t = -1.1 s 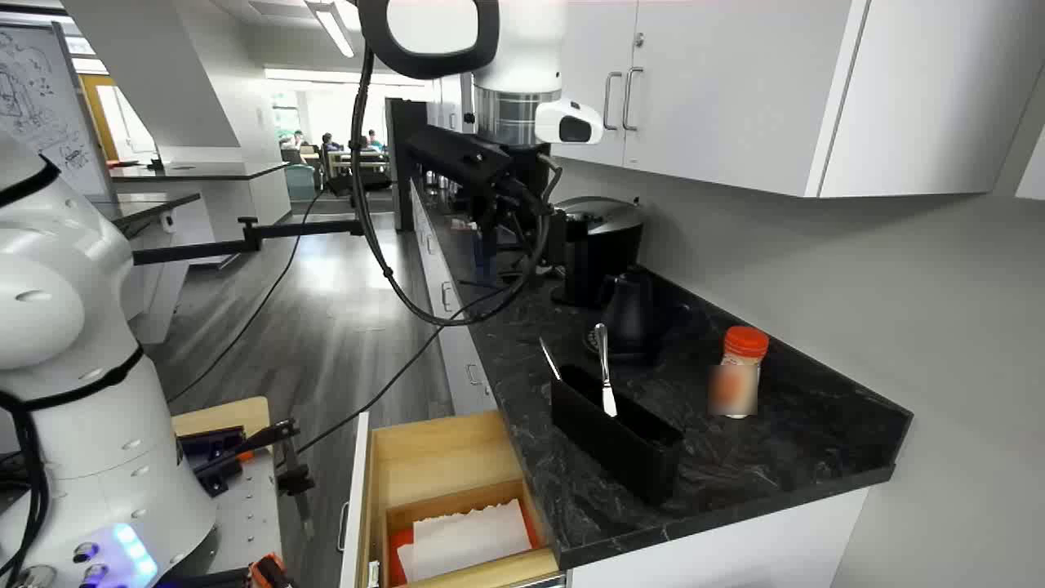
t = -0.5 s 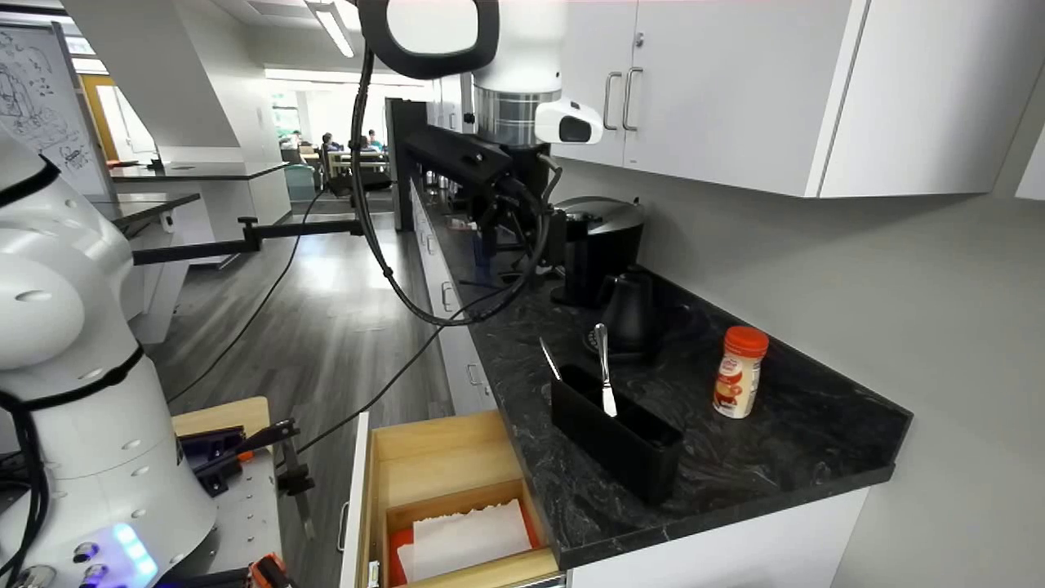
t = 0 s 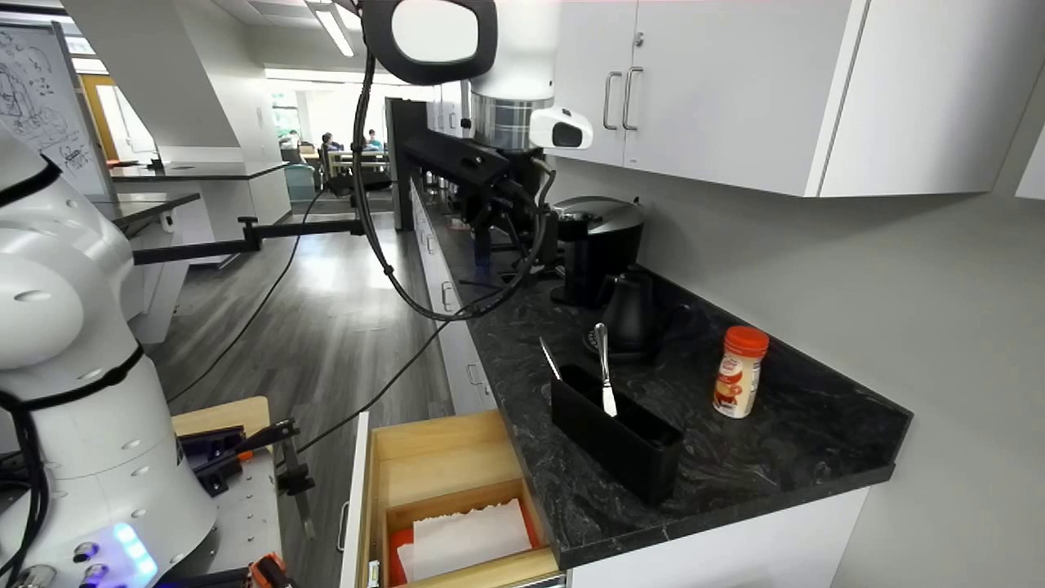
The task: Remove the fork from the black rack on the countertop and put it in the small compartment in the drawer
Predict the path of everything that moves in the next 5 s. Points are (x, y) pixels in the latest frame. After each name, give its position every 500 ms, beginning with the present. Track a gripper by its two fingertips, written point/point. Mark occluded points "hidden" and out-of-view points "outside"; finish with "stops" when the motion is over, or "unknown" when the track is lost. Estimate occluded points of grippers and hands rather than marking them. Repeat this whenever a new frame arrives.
silver fork: (563, 387) (563, 387) (563, 387) (563, 387) (563, 387) (563, 387) (566, 387) (572, 385) (580, 382) (575, 354) (552, 347)
gripper: (529, 286)/(485, 260) (497, 304)/(456, 288) (515, 330)/(471, 331) (536, 328)/(494, 340) (565, 327)/(528, 335) (569, 343)/(534, 349) (571, 347)/(547, 351) (573, 349)/(567, 350) (577, 339)/(576, 340) (577, 309)/(575, 310) (555, 297)/(554, 298)

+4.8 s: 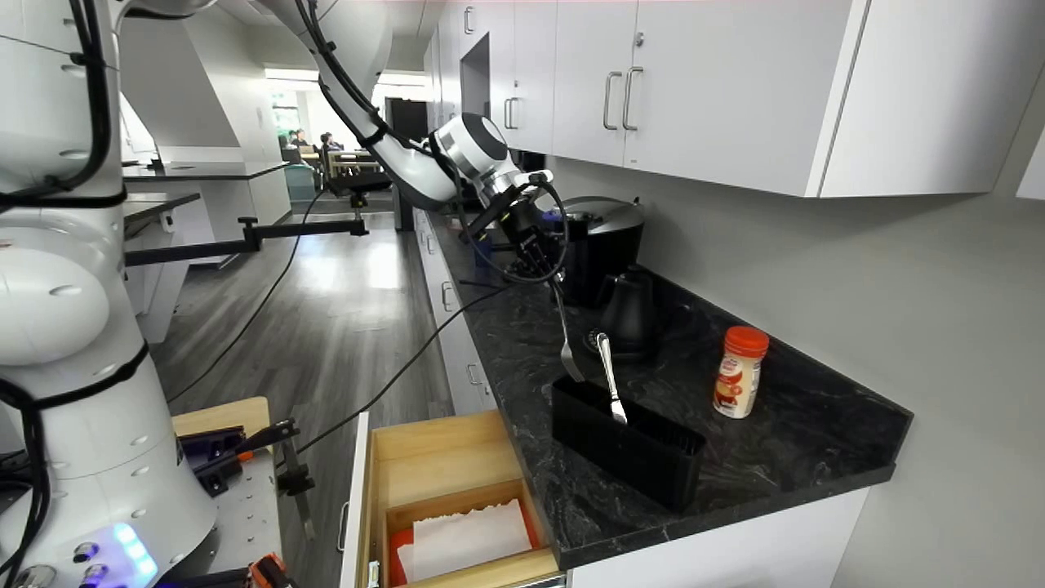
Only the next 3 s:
silver fork: (565, 333) (533, 367) (511, 393) (491, 418) (470, 443) (455, 460) (477, 504)
gripper: (565, 294)/(563, 295) (544, 325)/(543, 326) (544, 370)/(543, 370) (533, 383)/(533, 383) (509, 406)/(508, 405) (491, 426)/(490, 424) (496, 437)/(483, 423)

